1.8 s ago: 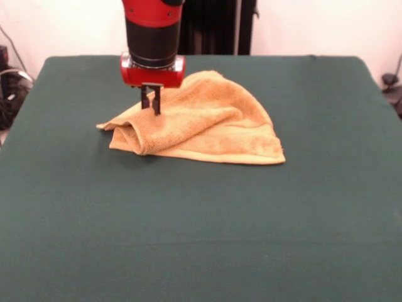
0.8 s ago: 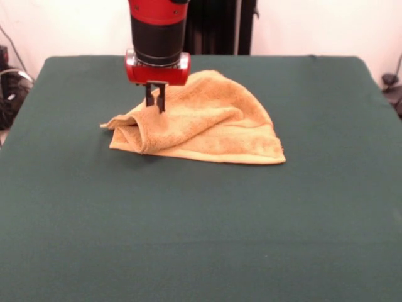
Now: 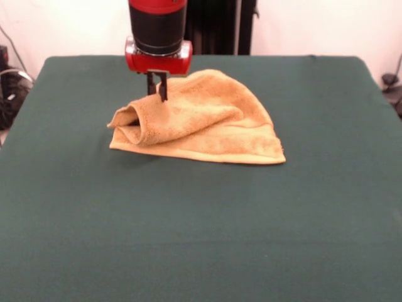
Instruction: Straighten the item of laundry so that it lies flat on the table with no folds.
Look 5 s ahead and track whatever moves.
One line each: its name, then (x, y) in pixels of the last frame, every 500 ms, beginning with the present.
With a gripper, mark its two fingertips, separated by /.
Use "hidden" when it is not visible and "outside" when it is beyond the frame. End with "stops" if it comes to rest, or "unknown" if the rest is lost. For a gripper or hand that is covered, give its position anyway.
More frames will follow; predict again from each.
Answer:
orange towel: (202, 121) (203, 121) (203, 121) (188, 118) (161, 115) (153, 115) stops
gripper: (160, 102)/(160, 102) (166, 100)/(166, 100) (170, 100)/(170, 100) (158, 95)/(158, 95) (122, 76)/(122, 76) (112, 70)/(112, 70) (105, 80)/(105, 80) (112, 97)/(112, 97) (130, 103)/(110, 101) stops

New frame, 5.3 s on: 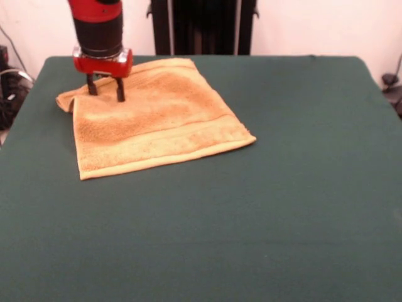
gripper: (121, 103)/(102, 101) (118, 103)/(100, 102) (118, 103)/(100, 102) (118, 103)/(99, 102) (116, 102)/(98, 102) (116, 101)/(98, 101) (115, 101)/(97, 102) (114, 101)/(96, 102) (115, 100)/(97, 102) (112, 100)/(93, 100) (80, 90)/(59, 88)

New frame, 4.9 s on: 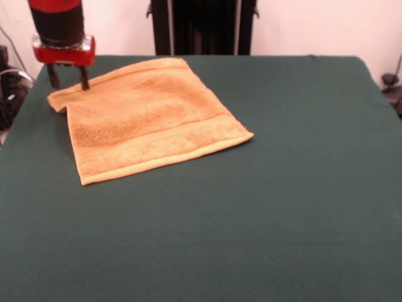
gripper: (90, 92)/(69, 91) (62, 91)/(40, 87) (49, 99)/(26, 95) (50, 125)/(28, 121) (50, 126)/(27, 121) (49, 126)/(27, 120) (49, 125)/(27, 120) (49, 125)/(27, 120) (49, 125)/(28, 120) (49, 125)/(28, 119) (53, 124)/(32, 118)

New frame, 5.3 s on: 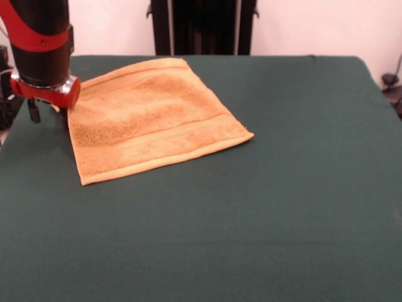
gripper: (66, 130)/(45, 125) (69, 132)/(47, 126) (67, 134)/(45, 128) (65, 133)/(42, 127) (61, 136)/(39, 131) (45, 122)/(23, 116) (41, 101)/(17, 94) (57, 108)/(33, 102) (84, 121)/(60, 117) (89, 123)/(65, 119) (87, 122)/(64, 118)

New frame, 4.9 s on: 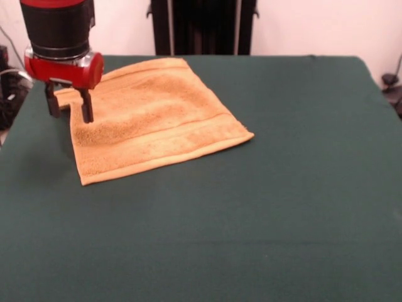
gripper: (88, 123)/(65, 118) (72, 111)/(47, 105) (69, 101)/(41, 95) (87, 108)/(60, 103) (113, 121)/(88, 118) (151, 138)/(127, 136) (165, 159)/(142, 157) (162, 161)/(139, 158) stops

